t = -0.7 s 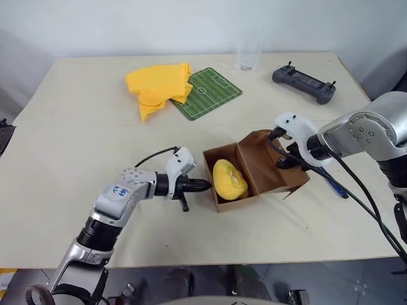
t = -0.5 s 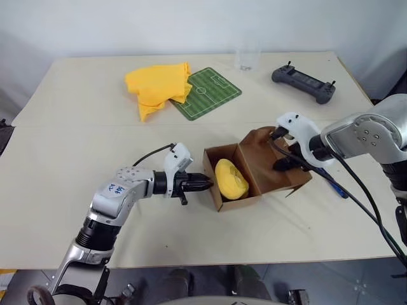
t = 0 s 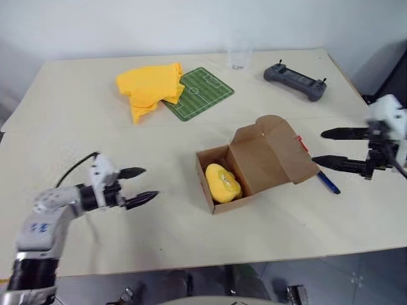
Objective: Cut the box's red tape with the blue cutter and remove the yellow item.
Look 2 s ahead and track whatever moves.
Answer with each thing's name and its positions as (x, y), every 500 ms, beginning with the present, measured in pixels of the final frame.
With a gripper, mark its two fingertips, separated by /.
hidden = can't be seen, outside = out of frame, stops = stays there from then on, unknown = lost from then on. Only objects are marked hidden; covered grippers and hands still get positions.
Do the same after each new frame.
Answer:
brown cardboard box with red tape: (256, 165) (258, 166) (260, 168) (259, 157) (260, 152)
yellow plush toy: (222, 184) (224, 184) (227, 185) (230, 180) (238, 127)
left gripper: (146, 170)/(159, 192) (177, 161)/(183, 188) (209, 152)/(207, 185) (235, 170)/(233, 190) (237, 115)/(243, 123)
right gripper: (321, 135)/(312, 159) (315, 147)/(308, 181) (310, 159)/(304, 203) (316, 165)/(302, 208) (319, 157)/(298, 194)

